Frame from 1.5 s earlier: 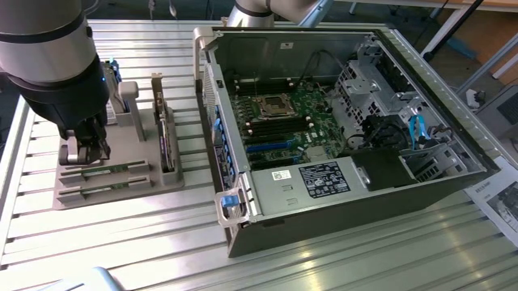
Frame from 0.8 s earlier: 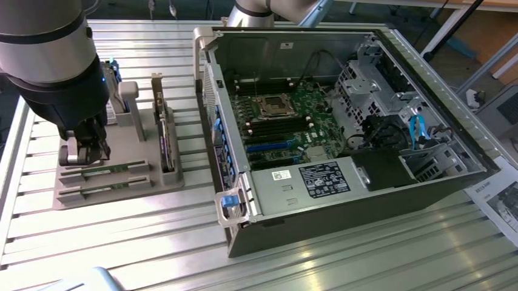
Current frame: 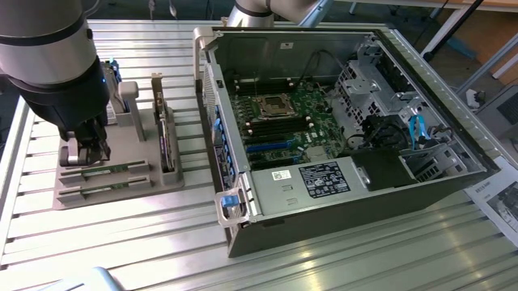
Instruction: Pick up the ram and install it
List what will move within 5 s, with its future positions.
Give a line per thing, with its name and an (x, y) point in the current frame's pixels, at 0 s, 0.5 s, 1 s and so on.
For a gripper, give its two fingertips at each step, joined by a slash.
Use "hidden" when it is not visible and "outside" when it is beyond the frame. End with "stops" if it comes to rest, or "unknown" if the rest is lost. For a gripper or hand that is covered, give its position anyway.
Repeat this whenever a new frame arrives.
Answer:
robot gripper: (84, 165)/(87, 156) (86, 167)/(88, 158) (87, 169)/(89, 160) (88, 171)/(91, 162) (90, 173)/(92, 164) (91, 175)/(93, 167) (92, 178)/(94, 169) (94, 180)/(96, 171) (96, 184)/(97, 175) (97, 186)/(98, 177) (97, 187)/(99, 178)

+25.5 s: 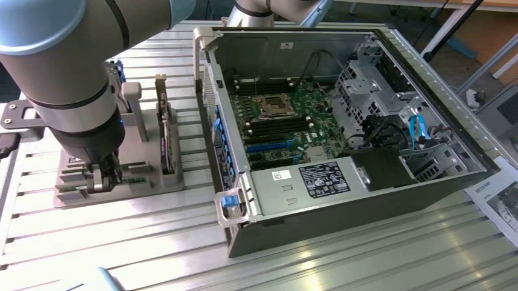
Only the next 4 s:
green RAM stick: (100, 184) (99, 181) (98, 180) (97, 177) (95, 175) (93, 172) (91, 170) (89, 167) (87, 164)
robot gripper: (101, 186)/(102, 183) (100, 184)/(100, 181) (98, 182)/(99, 179) (97, 179)/(97, 176) (95, 177)/(96, 173) (93, 174)/(94, 171) (91, 171)/(92, 168) (89, 168)/(90, 165) (87, 164)/(88, 161)

